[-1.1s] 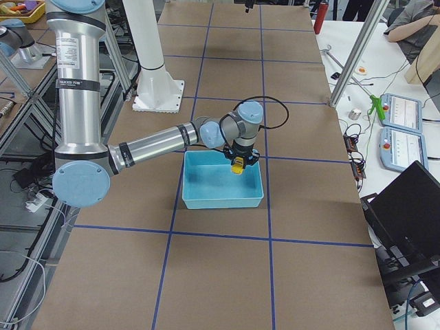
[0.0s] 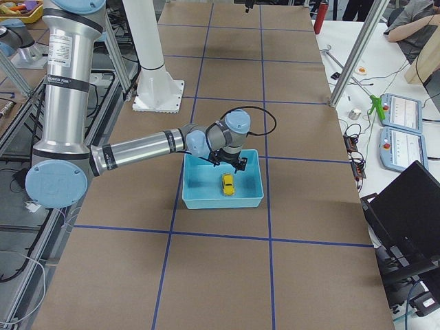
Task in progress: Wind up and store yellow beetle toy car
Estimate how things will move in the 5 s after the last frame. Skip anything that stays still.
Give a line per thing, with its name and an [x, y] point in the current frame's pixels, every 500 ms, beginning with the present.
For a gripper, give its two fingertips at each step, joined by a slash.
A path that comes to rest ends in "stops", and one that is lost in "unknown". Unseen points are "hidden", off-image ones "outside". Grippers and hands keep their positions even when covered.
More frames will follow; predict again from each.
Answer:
robot's left gripper: [250, 9]/[246, 13] [250, 9]/[246, 13] [250, 9]/[246, 13] [250, 9]/[246, 13] [250, 9]/[246, 13] [250, 9]/[246, 13] [251, 6]/[247, 10] [252, 0]/[249, 4] outside/[250, 2] outside outside
robot's right gripper: [216, 166]/[235, 172] [219, 171]/[239, 178] [228, 204]/[248, 218] [225, 236]/[238, 261] [234, 238]/[232, 266] [233, 252]/[227, 281] [237, 246]/[235, 275] [246, 226]/[251, 253] [246, 221]/[252, 247] [242, 224]/[248, 250] [241, 225]/[246, 251]

